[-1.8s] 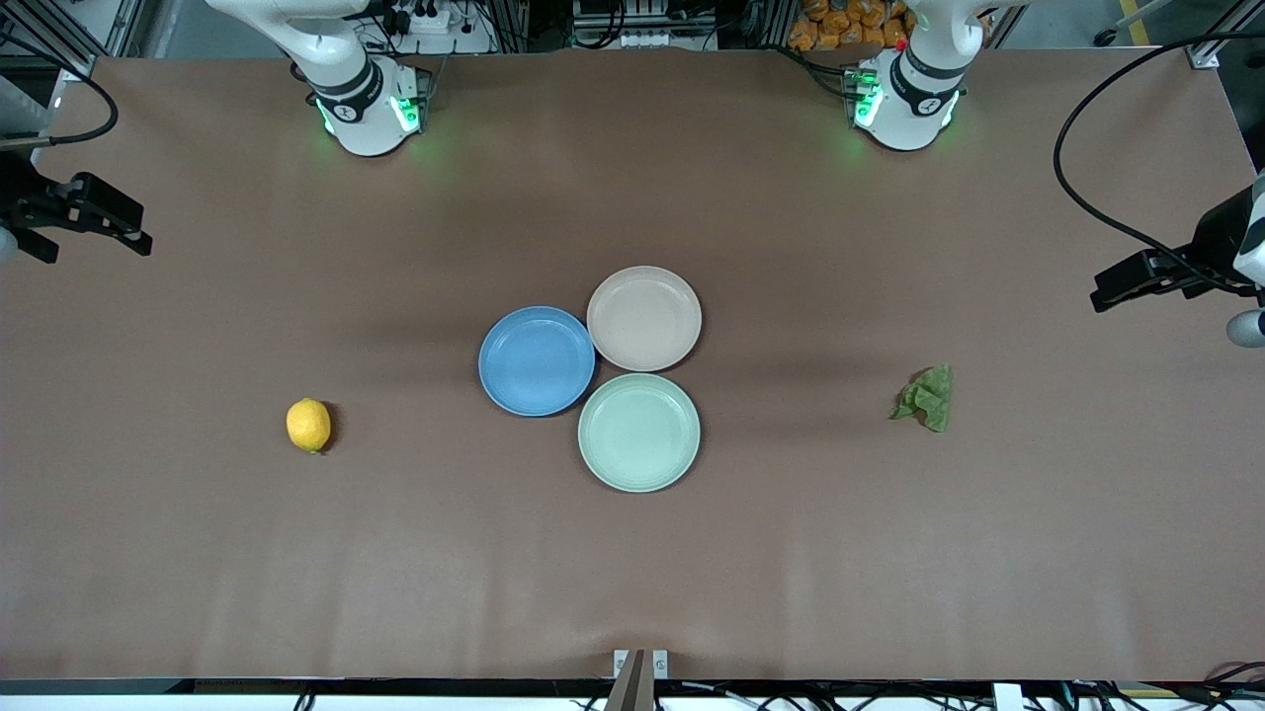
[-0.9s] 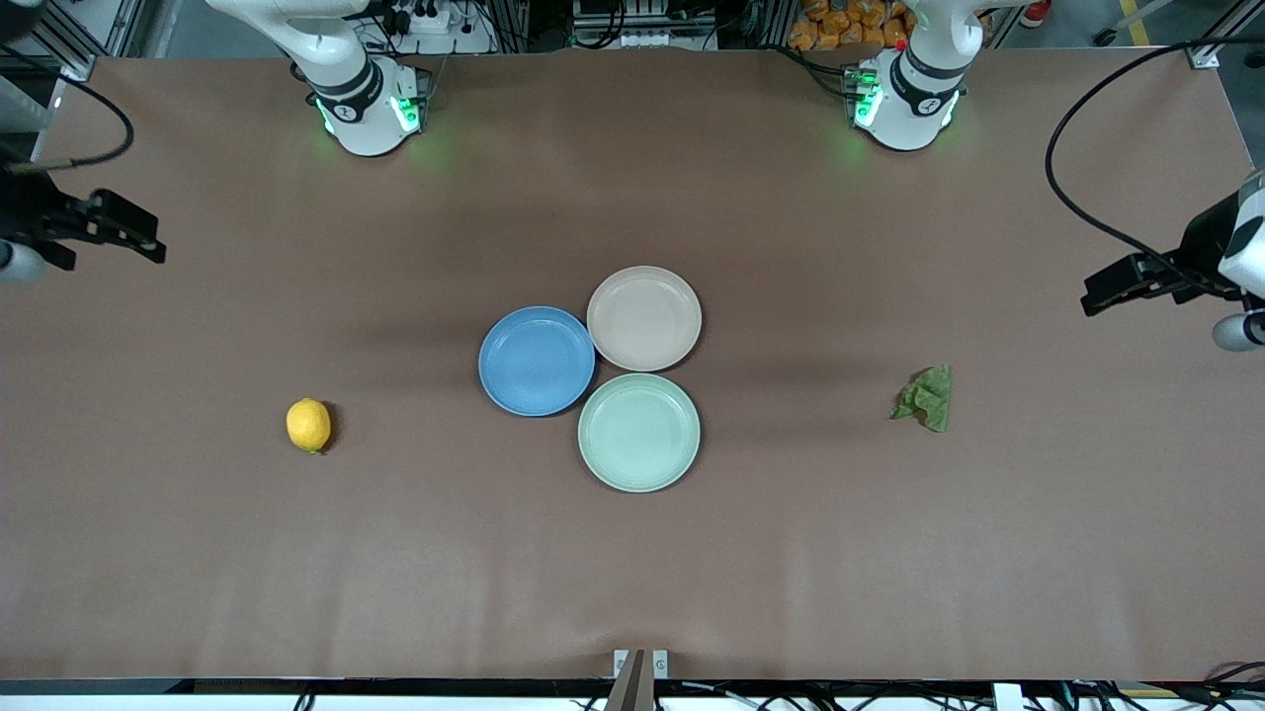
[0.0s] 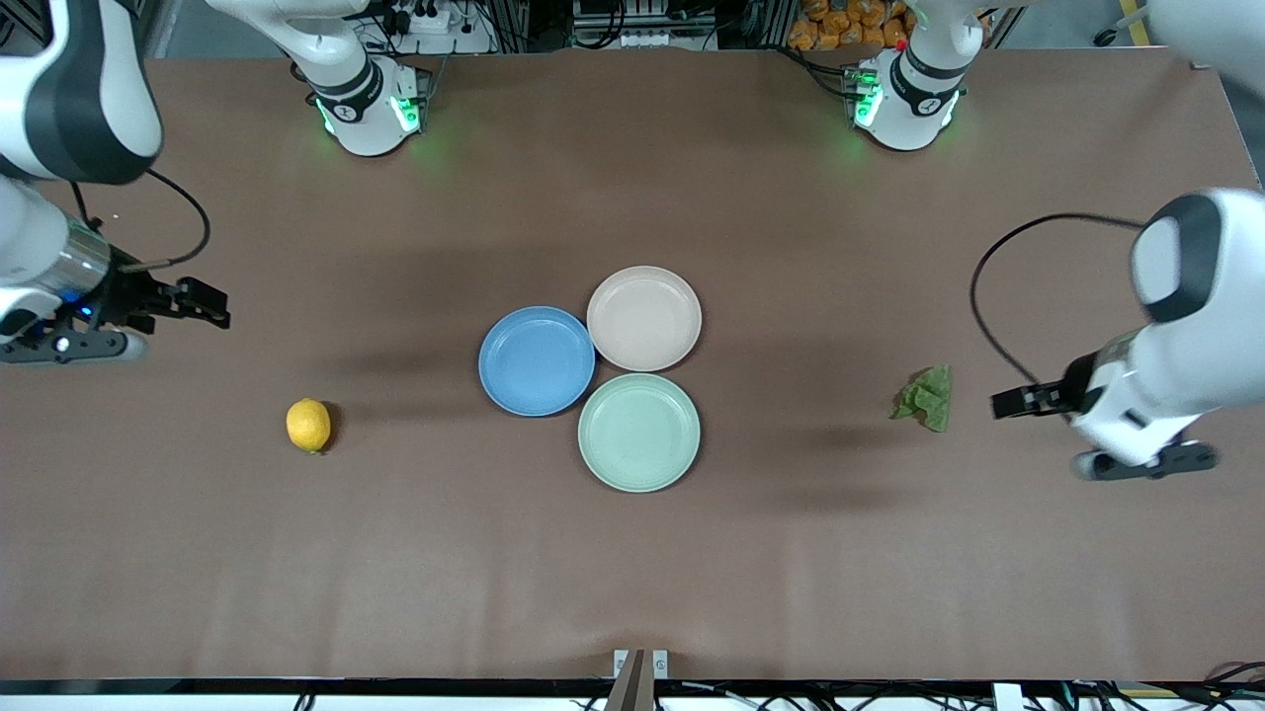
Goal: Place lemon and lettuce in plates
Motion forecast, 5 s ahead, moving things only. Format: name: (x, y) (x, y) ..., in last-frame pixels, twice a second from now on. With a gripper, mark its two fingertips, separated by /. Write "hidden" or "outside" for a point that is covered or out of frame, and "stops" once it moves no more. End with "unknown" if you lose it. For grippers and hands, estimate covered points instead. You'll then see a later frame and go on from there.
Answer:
yellow lemon: (308, 425) (308, 425) (308, 425) (308, 425) (310, 429) (347, 434) (401, 431) (477, 408) (508, 388) (533, 372) (534, 369)
green lettuce leaf: (925, 397) (925, 397) (925, 397) (925, 397) (925, 397) (925, 396) (919, 393) (881, 377) (807, 340) (732, 312) (685, 314)
robot's left gripper: (999, 412)/(1066, 404) (945, 427)/(1002, 420) (926, 420)/(980, 417) (921, 413)/(974, 411) (914, 411)/(966, 408) (905, 406)/(952, 403) (913, 403)/(928, 402) (898, 387)/(900, 386) (827, 355)/(829, 355) (738, 322)/(741, 322) (683, 321)/(685, 320)
robot's right gripper: (155, 326)/(224, 321) (208, 361)/(269, 356) (247, 391)/(303, 387) (280, 415)/(332, 412) (295, 426)/(339, 423) (306, 432)/(339, 431) (399, 427)/(430, 431) (485, 394)/(516, 401) (520, 366)/(550, 373) (517, 367)/(559, 376) (451, 376)/(504, 388)

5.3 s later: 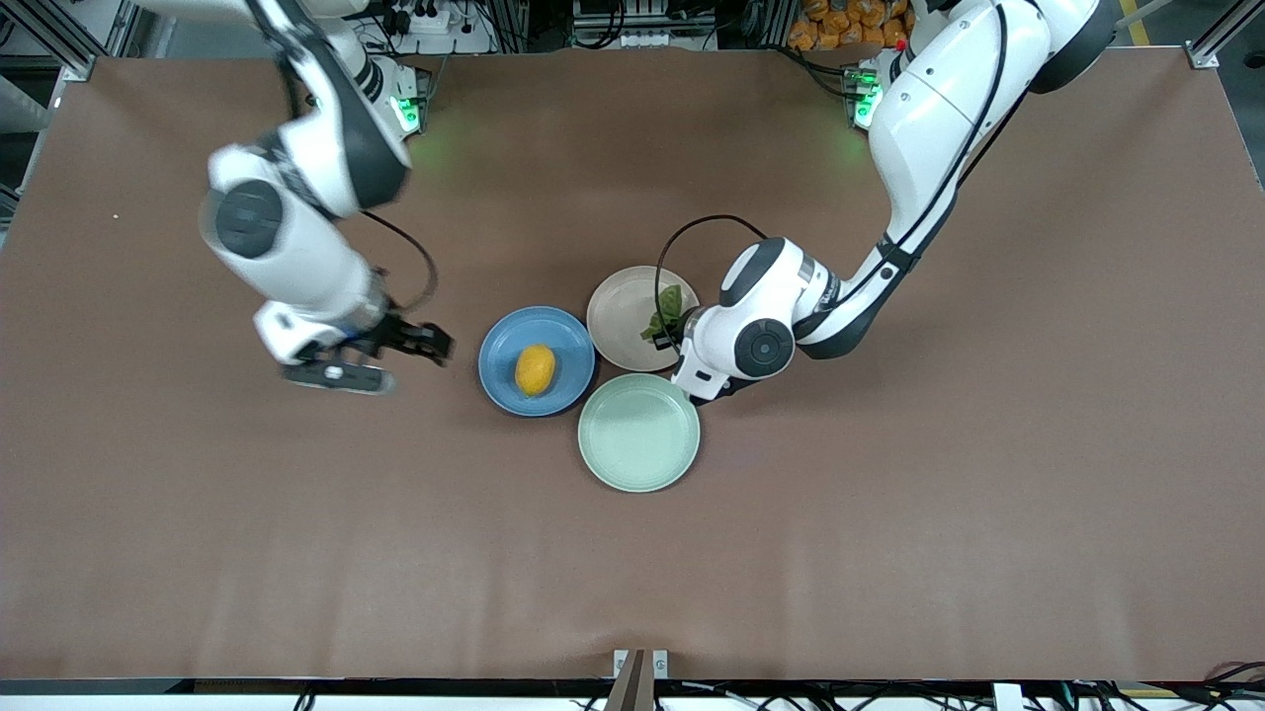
robot's left gripper: (673, 324)/(675, 323) (659, 333)/(686, 322) (700, 377)/(747, 353) (838, 401)/(895, 388) (978, 397)/(1040, 384) (1006, 346)/(1080, 333) (1067, 301)/(1148, 282) (1069, 293)/(1148, 273) (1063, 312)/(1139, 293) (1105, 321)/(1180, 298) (1106, 321)/(1180, 298)
robot's right gripper: (377, 351)/(437, 358) (231, 314)/(301, 315) (87, 257)/(163, 252) (63, 243)/(146, 239) (61, 235)/(147, 234) (67, 234)/(154, 233) (72, 227)/(161, 222) (89, 228)/(176, 218) (74, 234)/(161, 225) (63, 236)/(149, 229) (63, 236)/(147, 230)

